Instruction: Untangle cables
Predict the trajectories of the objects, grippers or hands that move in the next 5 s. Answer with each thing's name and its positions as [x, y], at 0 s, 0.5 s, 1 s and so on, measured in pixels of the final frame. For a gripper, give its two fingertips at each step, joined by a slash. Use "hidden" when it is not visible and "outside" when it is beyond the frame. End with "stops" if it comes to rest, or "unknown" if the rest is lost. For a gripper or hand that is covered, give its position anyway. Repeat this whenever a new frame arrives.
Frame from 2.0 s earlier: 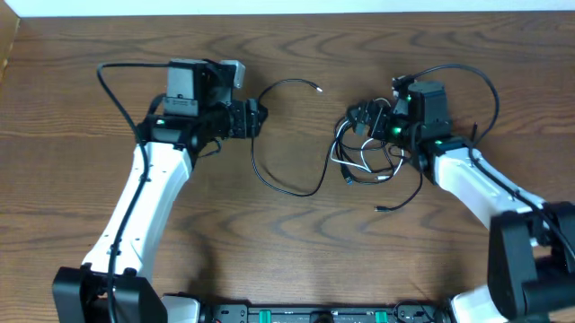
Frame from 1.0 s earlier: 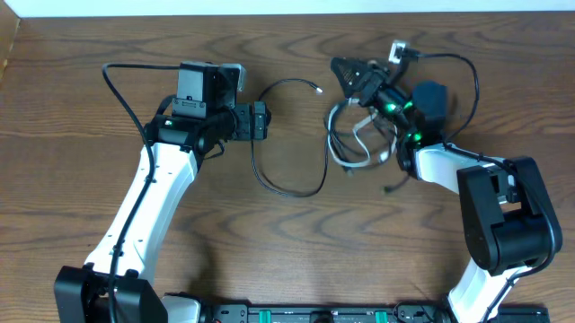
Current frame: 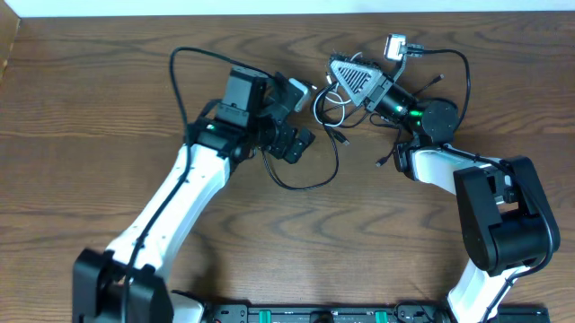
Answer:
white cable: [334, 99] [333, 100] [333, 100] [342, 95] [354, 86] [336, 71] [286, 53] [293, 65] [297, 74] [315, 80] [316, 79]
long black USB cable: [311, 131] [311, 131] [311, 131] [311, 131] [311, 124] [295, 109] [277, 99] [279, 106] [283, 113] [295, 120] [295, 124]
thin black cable: [375, 109] [375, 109] [375, 109] [375, 110] [374, 118] [334, 83] [303, 49] [308, 59] [314, 68] [326, 80] [326, 76]
robot's left gripper: [283, 113]/[314, 139] [294, 93]/[320, 123] [310, 85]/[333, 116] [314, 81]/[336, 113] [332, 95]/[334, 99] [302, 73]/[304, 74] [272, 55]/[274, 56] [279, 66]/[281, 66] [293, 76]/[295, 77] [311, 83]/[312, 85] [312, 85]/[313, 86]
robot's right gripper: [334, 66]/[331, 61] [334, 67]/[329, 65] [345, 56]/[332, 67] [358, 41]/[338, 56] [376, 38]/[350, 43] [375, 49]/[364, 53] [350, 86]/[350, 87] [335, 106]/[334, 88] [311, 108]/[313, 88] [310, 91]/[315, 78] [315, 73]/[326, 67]

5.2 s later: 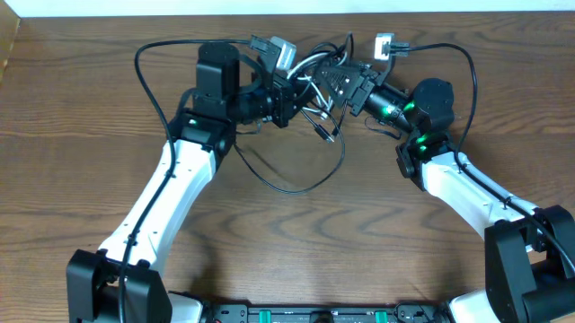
white cable: [316, 78] [320, 79] [311, 72] [307, 70] [311, 86] [318, 89] [324, 92] [317, 93] [257, 85] [218, 82] [235, 88]
long black USB cable: [295, 126] [296, 130] [277, 130] [266, 130] [273, 134] [279, 135] [285, 136] [281, 137] [240, 137] [212, 139] [222, 147]
thin black cable: [326, 74] [327, 78] [303, 78] [294, 77] [310, 84] [318, 86] [325, 89] [318, 89] [253, 82] [214, 78] [239, 82]
robot's left gripper: [318, 88]/[320, 90] [318, 90]/[320, 92] [270, 81]/[272, 82] [274, 83]/[276, 84] [290, 90]/[291, 91] [295, 85]/[297, 86] [311, 93]/[312, 94] [296, 84]/[298, 85] [229, 80]/[231, 80] [180, 93]/[182, 92] [218, 91]/[220, 91]
robot's right gripper: [318, 68]/[327, 65] [322, 67]/[322, 67] [344, 75]/[344, 75] [353, 89]/[355, 85] [341, 92]/[343, 87] [310, 90]/[315, 92] [312, 85]/[312, 85] [313, 86]/[313, 86] [314, 87]/[314, 87] [338, 84]/[338, 84] [325, 97]/[335, 87]

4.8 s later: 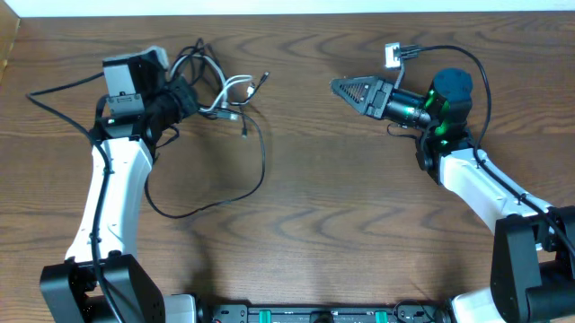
white cable: [214, 83] [266, 95] [278, 100] [283, 102] [279, 100] [291, 107] [304, 113] [308, 103] [280, 108] [252, 112] [291, 85]
long black USB cable: [208, 144] [244, 152] [251, 155] [254, 157] [252, 156] [260, 160] [263, 164] [245, 169] [237, 169] [228, 169] [260, 148]
thin black cable: [214, 78] [278, 87] [291, 92] [297, 94] [291, 92] [302, 100] [306, 113] [283, 107] [266, 112] [249, 117] [304, 77]
robot's left gripper: [194, 91]/[196, 90] [248, 96]/[250, 96] [262, 100]/[264, 100] [266, 101]/[268, 101] [262, 100]/[264, 101] [283, 109]/[284, 109] [273, 106]/[275, 106] [237, 111]/[239, 111] [214, 111]/[217, 111] [212, 111]/[214, 111] [276, 80]/[277, 81]
robot's right gripper: [334, 85]/[339, 86] [309, 124]/[319, 99] [308, 137]/[315, 114] [311, 120]/[311, 120] [321, 127]/[329, 108] [313, 128]/[323, 103] [320, 116]/[320, 116] [364, 108]/[364, 108] [388, 115]/[388, 115] [387, 113]/[387, 113] [358, 109]/[359, 108]

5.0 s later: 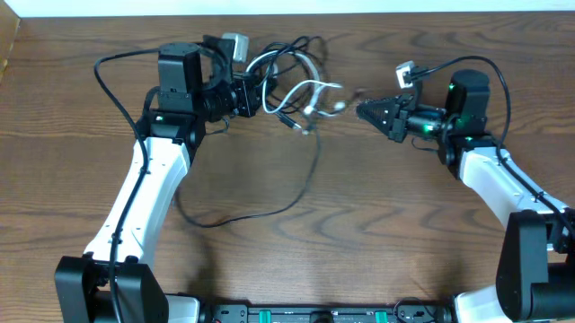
white cable: [291, 85] [300, 88] [301, 86] [300, 84] [295, 80] [281, 77] [269, 77] [267, 76] [265, 76] [274, 83] [282, 88]
long black USB cable: [260, 148] [274, 144] [271, 141] [270, 140] [267, 136] [259, 133] [252, 133] [252, 135] [252, 135] [259, 139] [263, 143]
thin black cable: [304, 77] [317, 78] [320, 74] [320, 72] [315, 68] [299, 65] [279, 66] [280, 66] [279, 65] [296, 74] [303, 77]
robot's left gripper: [276, 80]/[277, 81] [286, 81]/[287, 82] [286, 75]/[287, 76] [285, 74]/[287, 75] [285, 70]/[287, 70] [257, 61]/[258, 61] [241, 66]/[243, 66] [245, 69]/[247, 69] [245, 69]/[247, 69] [260, 75]/[261, 76] [271, 78]/[272, 79]
robot's right gripper: [358, 109]/[359, 108] [351, 124]/[362, 113] [351, 133]/[357, 125] [337, 146]/[346, 127] [334, 141]/[334, 141] [330, 150]/[331, 150] [341, 142]/[341, 142] [342, 137]/[342, 137] [333, 139]/[333, 139] [329, 149]/[336, 128] [324, 143]/[324, 143]

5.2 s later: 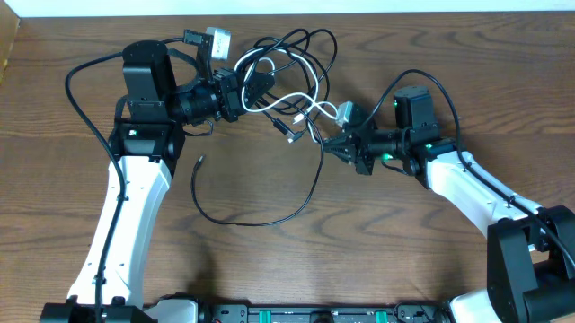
white cable: [285, 90] [285, 91] [287, 92] [293, 96] [299, 96] [306, 100] [312, 109] [301, 114] [300, 130] [300, 147] [309, 154]
long black USB cable: [264, 144] [264, 145] [265, 147] [269, 150] [268, 149] [253, 156] [231, 169] [222, 172] [238, 176] [253, 180] [256, 185]
thin black cable: [306, 79] [307, 80] [307, 83] [313, 88] [316, 88] [312, 98] [301, 111] [278, 112] [291, 129] [304, 145] [310, 150]
robot's left gripper: [271, 78]/[272, 79] [271, 79]/[272, 79] [271, 82]/[272, 83] [278, 87]/[279, 87] [276, 84]/[277, 84] [253, 90]/[254, 90] [225, 101]/[228, 102] [211, 101]/[216, 103] [245, 106]/[249, 110] [276, 115]/[280, 120] [291, 117]/[297, 131]
robot's right gripper: [322, 146]/[322, 146] [320, 142]/[320, 140] [330, 123]/[334, 108] [318, 128]/[324, 95] [321, 107]/[321, 107] [347, 107]/[347, 107] [392, 118]/[392, 118] [397, 122]/[402, 121] [373, 122]/[380, 109] [321, 145]/[321, 112] [311, 133]/[311, 133]

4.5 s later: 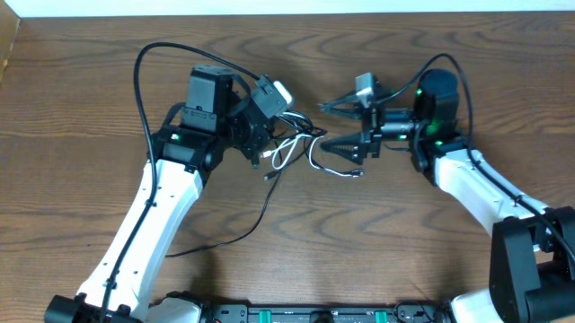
white cable: [300, 147] [309, 154] [325, 154] [347, 150] [349, 144] [342, 125] [334, 105] [319, 102] [300, 107] [291, 103] [241, 127]
long black USB cable: [253, 180] [256, 185] [274, 186] [302, 185] [302, 182] [290, 168] [278, 153] [272, 150] [266, 152] [259, 153] [214, 165]
thin black cable: [304, 145] [310, 150] [324, 149] [342, 144] [347, 141] [336, 119] [326, 97] [310, 92] [293, 97] [285, 88] [253, 96]
robot's left gripper: [276, 115]/[280, 120] [291, 117]/[297, 131] [272, 103]/[292, 137] [249, 104]/[275, 136] [291, 89]/[328, 115] [298, 89]/[334, 102] [233, 86]/[267, 65] [238, 90]/[272, 68] [252, 89]/[286, 74] [225, 85]/[262, 68] [160, 107]/[191, 89]
robot's right gripper: [321, 145]/[321, 112] [311, 133]/[311, 133] [343, 118]/[343, 118] [366, 114]/[366, 114] [364, 106]/[364, 106] [349, 96]/[349, 96] [355, 71]/[355, 71] [342, 69]/[342, 69] [320, 73]/[320, 73] [321, 72]/[321, 72] [354, 55]/[354, 55]

